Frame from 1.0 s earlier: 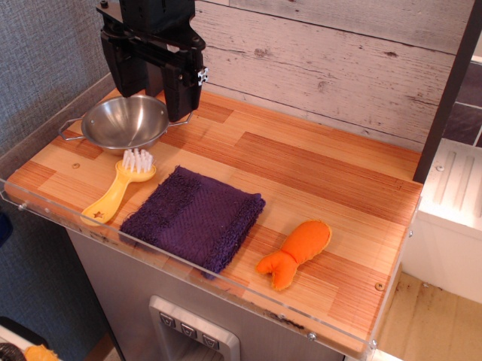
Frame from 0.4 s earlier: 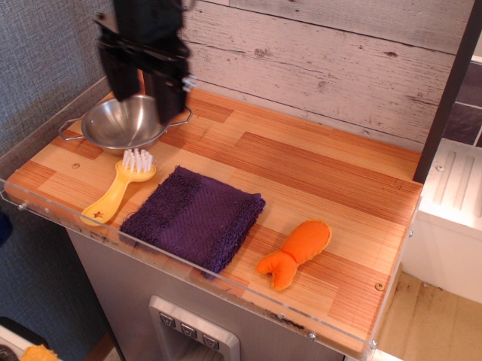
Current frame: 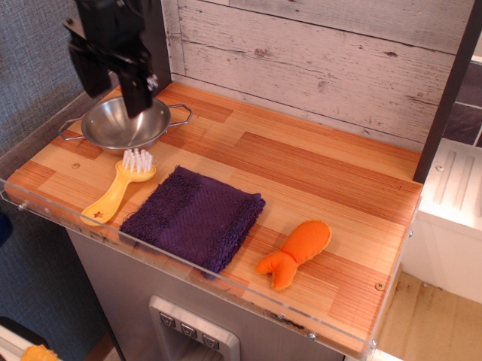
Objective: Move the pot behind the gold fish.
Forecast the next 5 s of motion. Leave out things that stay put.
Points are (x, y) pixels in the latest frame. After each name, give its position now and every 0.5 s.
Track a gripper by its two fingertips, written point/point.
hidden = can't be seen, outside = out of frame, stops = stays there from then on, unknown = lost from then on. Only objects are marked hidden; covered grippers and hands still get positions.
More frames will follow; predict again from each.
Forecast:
steel pot with two handles: (125, 124) (125, 124) (125, 124) (125, 124) (120, 123) (151, 91) (182, 59) (268, 106) (312, 162) (297, 153) (306, 156)
black robot gripper: (96, 94)/(134, 116) (121, 118)/(158, 139) (139, 137)/(174, 158) (141, 141)/(161, 157) (141, 136)/(151, 149) (171, 98)/(182, 110) (202, 59)/(212, 71) (289, 110)/(298, 123) (332, 174)/(340, 188) (320, 169)/(333, 184) (325, 178)/(359, 200)

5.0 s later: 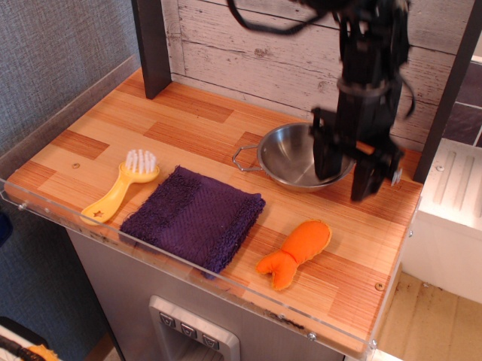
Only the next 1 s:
black robot gripper: (325, 178)/(359, 200) (216, 105)/(267, 133) (158, 121)/(209, 147)

